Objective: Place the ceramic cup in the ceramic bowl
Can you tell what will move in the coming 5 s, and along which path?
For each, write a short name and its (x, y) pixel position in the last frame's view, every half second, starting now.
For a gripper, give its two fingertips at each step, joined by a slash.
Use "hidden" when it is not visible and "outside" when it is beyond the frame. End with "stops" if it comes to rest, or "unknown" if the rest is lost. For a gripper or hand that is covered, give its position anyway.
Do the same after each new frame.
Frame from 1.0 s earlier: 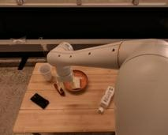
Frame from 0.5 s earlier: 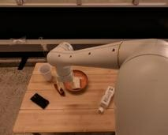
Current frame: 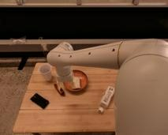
translucent white cup: (46, 72) (46, 72) (46, 72) (46, 72) (46, 72) (46, 72) (46, 72) (46, 72) (47, 72) (50, 71) (57, 70)
robot's right gripper: (59, 89)/(75, 87) (59, 88)/(75, 87) (59, 88)/(75, 87) (59, 84)/(75, 82) (56, 70)/(70, 68) (46, 64)/(60, 62) (45, 67)/(58, 64) (45, 71)/(58, 67) (50, 72)/(55, 70) (53, 69)/(54, 69) (60, 68)/(61, 68)

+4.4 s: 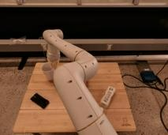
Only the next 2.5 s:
translucent white cup: (49, 71) (56, 70) (62, 69) (67, 70) (69, 73) (68, 74)
robot's right gripper: (53, 70)/(54, 69) (59, 68)/(60, 68) (67, 68)/(70, 68) (66, 70)/(79, 69) (64, 71)/(80, 70) (68, 69)/(85, 68)

